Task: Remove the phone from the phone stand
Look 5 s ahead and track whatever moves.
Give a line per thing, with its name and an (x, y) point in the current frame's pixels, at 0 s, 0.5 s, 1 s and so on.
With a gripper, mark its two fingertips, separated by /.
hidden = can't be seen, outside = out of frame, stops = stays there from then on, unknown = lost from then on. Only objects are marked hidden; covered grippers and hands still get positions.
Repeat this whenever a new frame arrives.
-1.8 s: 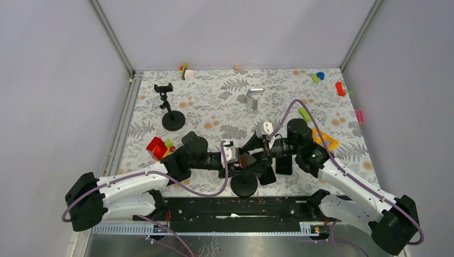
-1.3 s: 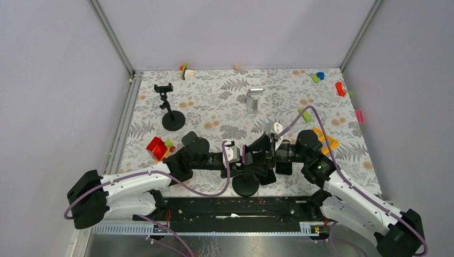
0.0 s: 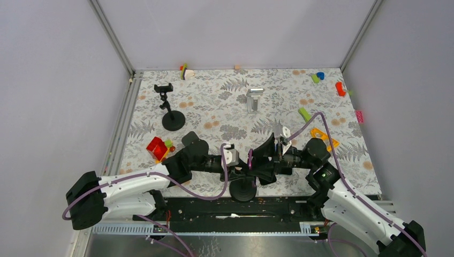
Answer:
robot's right gripper: (248, 170)/(249, 154) (248, 171)/(249, 155) (248, 171)/(249, 155) (248, 170)/(249, 154) (248, 170)/(249, 154) (248, 169)/(248, 153) (248, 169)/(248, 153) (248, 171)/(249, 151) (247, 170)/(249, 151) (247, 168)/(249, 148) (244, 168)/(245, 146)

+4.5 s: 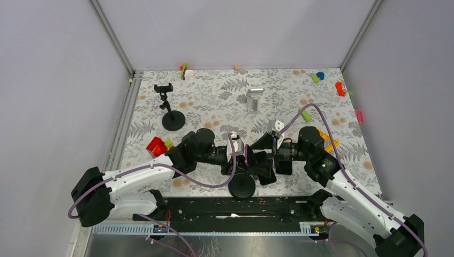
robot's right gripper: (247, 168)/(249, 148) (243, 168)/(244, 146) (243, 165)/(247, 143) (241, 165)/(247, 144) (241, 163)/(246, 146) (239, 162)/(243, 145) stops

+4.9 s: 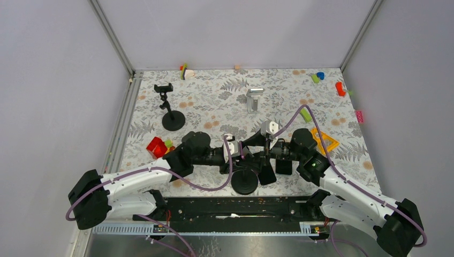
black round-base phone stand: (244, 175) (243, 173) (244, 172) (245, 172) (247, 176) (249, 179) stops

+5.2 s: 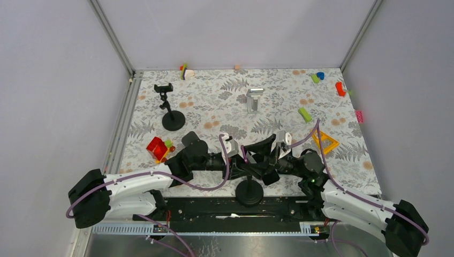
purple-edged phone: (247, 155) (248, 163) (246, 165) (246, 164) (245, 163) (245, 162) (245, 162) (246, 164) (247, 163) stops
robot's right gripper: (239, 165)/(243, 148) (243, 178)/(245, 154) (242, 178)/(245, 155) (241, 176)/(246, 155) (240, 173)/(245, 153) (242, 179)/(244, 155) (240, 179)/(240, 155) (241, 177)/(240, 157) (242, 175)/(242, 155) (245, 175)/(243, 155) (245, 177)/(242, 157)

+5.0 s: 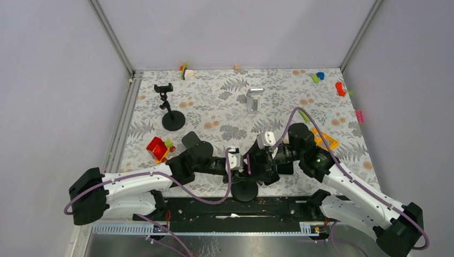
purple-edged phone: (249, 165) (253, 165) (255, 165) (256, 165) (259, 165) (261, 165) (261, 165) (260, 166) (260, 169) stops
black round-base phone stand: (245, 184) (249, 185) (253, 186) (256, 187) (254, 187) (250, 187) (250, 188) stops
robot's left gripper: (253, 173)/(253, 180) (255, 174)/(255, 180) (258, 175)/(258, 182) (260, 176)/(260, 183) (262, 176)/(261, 183) (260, 177)/(259, 184) (257, 179)/(257, 185) (257, 182)/(256, 187) (256, 184)/(256, 188) stops
robot's right gripper: (245, 177)/(242, 157) (248, 177)/(244, 158) (250, 177)/(247, 158) (251, 177)/(249, 158) (252, 175)/(251, 155) (254, 177)/(253, 157) (253, 173)/(256, 150) (255, 178)/(256, 154) (255, 182)/(253, 158) (255, 185)/(253, 163) (254, 184)/(253, 162)

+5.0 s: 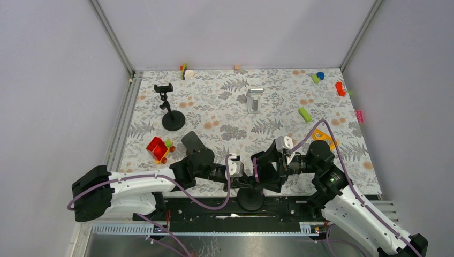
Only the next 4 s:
purple-edged phone: (258, 170) (257, 170) (257, 169) (257, 168) (257, 168) (255, 165) (250, 156) (242, 154) (241, 154)
black round-base phone stand: (251, 191) (251, 191) (251, 191) (251, 190) (252, 189) (249, 186) (241, 178) (236, 175) (236, 175)
robot's left gripper: (254, 186)/(254, 186) (254, 186)/(254, 186) (254, 185)/(254, 186) (256, 172)/(254, 196) (258, 176)/(258, 188) (259, 178)/(258, 185) (248, 164)/(248, 170) (242, 162)/(242, 168) (242, 162)/(243, 168)
robot's right gripper: (255, 184)/(253, 163) (254, 183)/(253, 160) (255, 182)/(253, 163) (255, 181)/(253, 161) (255, 180)/(254, 161) (255, 180)/(254, 161) (247, 167)/(248, 149) (238, 165)/(239, 147) (238, 168)/(240, 147)

